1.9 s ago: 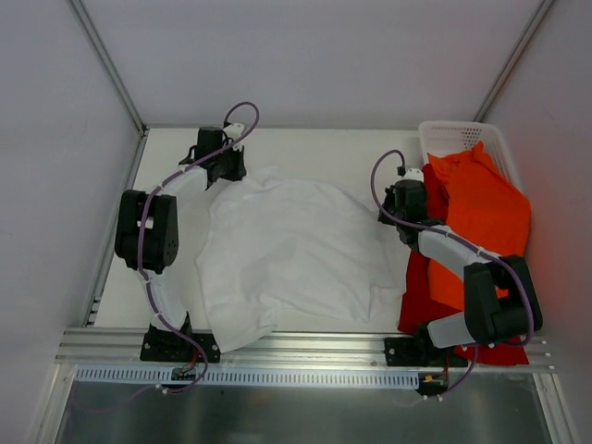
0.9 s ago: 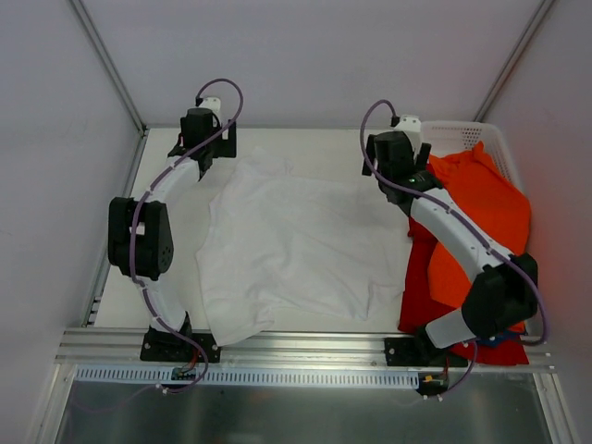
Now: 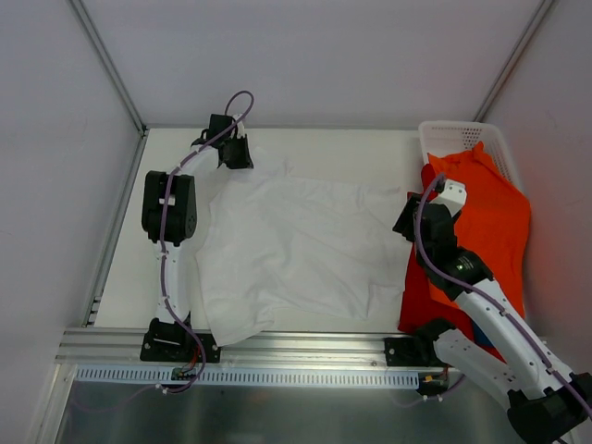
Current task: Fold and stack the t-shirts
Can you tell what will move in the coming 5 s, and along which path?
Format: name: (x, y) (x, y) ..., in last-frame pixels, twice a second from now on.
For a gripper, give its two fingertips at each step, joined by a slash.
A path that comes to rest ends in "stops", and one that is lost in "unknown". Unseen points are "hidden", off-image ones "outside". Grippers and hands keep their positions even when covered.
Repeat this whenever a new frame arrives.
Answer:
white t-shirt: (291, 246) (291, 246) (291, 246) (291, 246) (287, 237) (277, 223) (268, 216) stops
robot's left gripper: (252, 166)/(253, 166) (239, 162)/(239, 162) (258, 148)/(258, 147) (261, 180)/(262, 180) (259, 171)/(259, 171) (238, 155)/(238, 154) (215, 139)/(235, 125) (196, 83)/(227, 66) (185, 182)/(217, 171) (186, 185)/(219, 178) (187, 186)/(221, 179)
robot's right gripper: (404, 213)/(427, 221) (406, 221)/(428, 229) (404, 223)/(426, 231) (406, 229)/(429, 237) (404, 233)/(427, 241) (403, 232)/(427, 241) (388, 238)/(419, 248) (348, 248)/(374, 254) (329, 248)/(349, 251) (330, 248)/(350, 251) (342, 257)/(342, 257)

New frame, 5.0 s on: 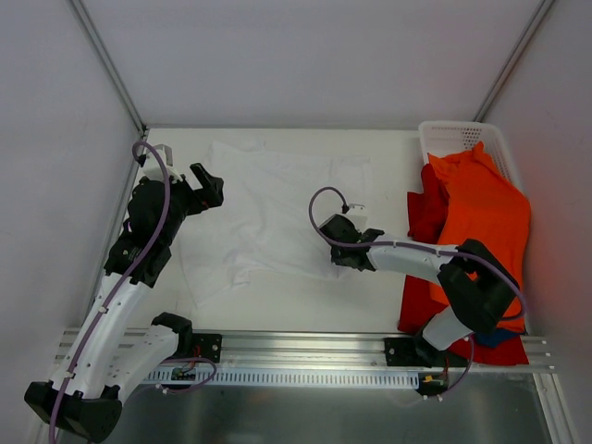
white t-shirt: (266, 217) (266, 217) (272, 219) (275, 221) (275, 221) (275, 221) (275, 221) (275, 221) (275, 221) (277, 221) (284, 218)
robot's left gripper: (187, 186)/(221, 179) (187, 186)/(221, 179) (210, 225)/(238, 215) (210, 267)/(238, 252) (198, 298)/(223, 275) (199, 307)/(224, 284) (199, 319)/(225, 301) (205, 315)/(221, 302) (211, 304)/(212, 303) (216, 288)/(217, 287) (213, 271)/(214, 271)
robot's right gripper: (341, 256)/(342, 256) (354, 262)/(354, 262) (369, 268)/(369, 268) (372, 277)/(372, 277) (357, 270)/(357, 270) (348, 267)/(348, 267) (354, 267)/(354, 267) (351, 267)/(351, 267) (353, 270)/(353, 270) (365, 267)/(365, 267) (383, 263)/(383, 263)

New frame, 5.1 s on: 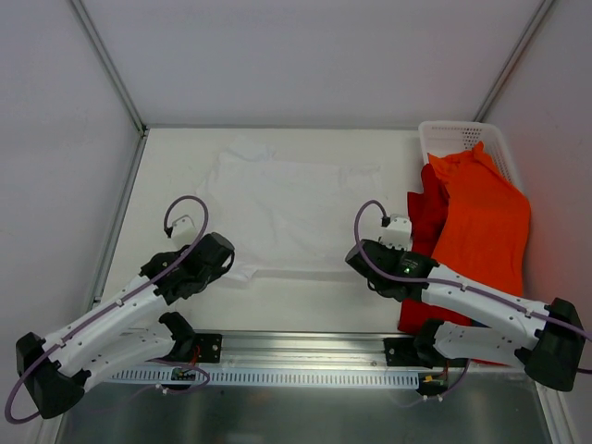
white t-shirt: (285, 217) (288, 215) (288, 209) (288, 207) (288, 206) stops
robot's left gripper: (213, 266)/(214, 266) (222, 241)/(223, 240) (233, 219)/(234, 218) (233, 212)/(234, 212) (233, 208)/(233, 207) (226, 205)/(227, 205) (210, 209)/(237, 197) (203, 161)/(234, 149) (214, 135)/(240, 125) (203, 125)/(228, 119) (220, 143)/(242, 134)
robot's right gripper: (383, 261)/(383, 261) (373, 249)/(373, 249) (379, 234)/(379, 234) (371, 227)/(371, 227) (373, 223)/(373, 223) (376, 222)/(376, 222) (366, 218)/(394, 221) (383, 198)/(416, 207) (398, 237)/(433, 247) (390, 246)/(424, 254) (385, 245)/(419, 253)

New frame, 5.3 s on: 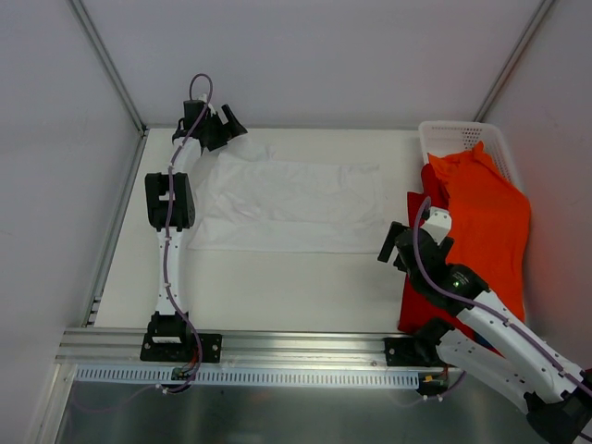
robot's left gripper: (228, 143)/(247, 131) (237, 143)/(250, 133) (245, 143)/(245, 142) (241, 143)/(241, 143) (241, 143)/(241, 143) (241, 143)/(241, 143) (241, 143)/(241, 143) (241, 143)/(241, 143) (241, 143)/(242, 143) (241, 144)/(242, 144) (236, 133)/(237, 133)
robot's right gripper: (387, 244)/(421, 254) (389, 245)/(423, 255) (386, 245)/(420, 254) (355, 182)/(383, 190) (371, 166)/(395, 177) (369, 159)/(391, 172) (366, 163)/(387, 176) (364, 169)/(378, 177) (370, 176)/(370, 176) stops

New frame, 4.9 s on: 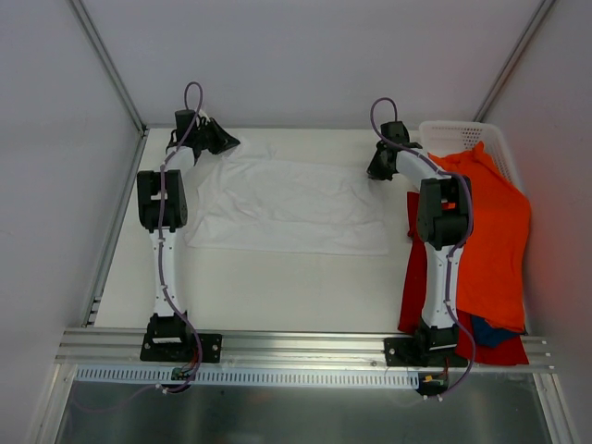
white t-shirt: (288, 203) (289, 203) (292, 209) (292, 220) (296, 228) (300, 242) stops
robot's left gripper: (239, 141)/(239, 141) (232, 125)/(233, 125) (229, 146)/(230, 146) (224, 167)/(225, 167) (229, 192)/(230, 192) (221, 213)/(221, 213) (189, 202)/(218, 209) (175, 172)/(211, 165) (202, 225)/(229, 220) (206, 227)/(231, 223) (210, 232)/(235, 229)
robot's right gripper: (372, 177)/(372, 177) (375, 178)/(375, 178) (379, 185)/(379, 185) (377, 207)/(377, 207) (384, 217)/(384, 217) (388, 230)/(388, 230) (382, 252)/(413, 263) (381, 244)/(414, 254) (367, 231)/(397, 238) (372, 234)/(386, 237) (381, 238)/(381, 238)

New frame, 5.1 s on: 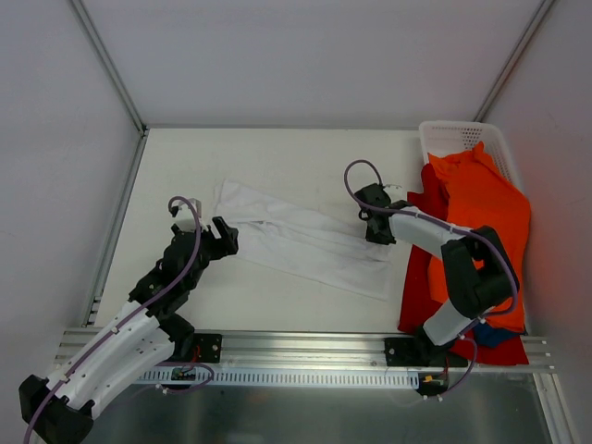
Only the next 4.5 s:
white t-shirt: (302, 243) (302, 247) (302, 250) (302, 253) (298, 252) (288, 248) (287, 250) (293, 255) (291, 247) (284, 237)
robot's left gripper: (210, 232)/(235, 229) (211, 233)/(236, 230) (212, 234)/(237, 230) (229, 229)/(246, 227) (228, 221)/(255, 216) (227, 225)/(252, 220) (207, 226)/(219, 220) (228, 209)/(229, 208) (245, 188)/(245, 188) (265, 167)/(266, 166)
robot's right gripper: (381, 240)/(381, 240) (381, 253)/(381, 253) (362, 282)/(394, 282) (369, 271)/(384, 271) (379, 283)/(379, 283) (345, 274)/(345, 274) (355, 287)/(355, 287) (365, 302)/(365, 302) (348, 311)/(348, 311) (286, 316)/(286, 316)

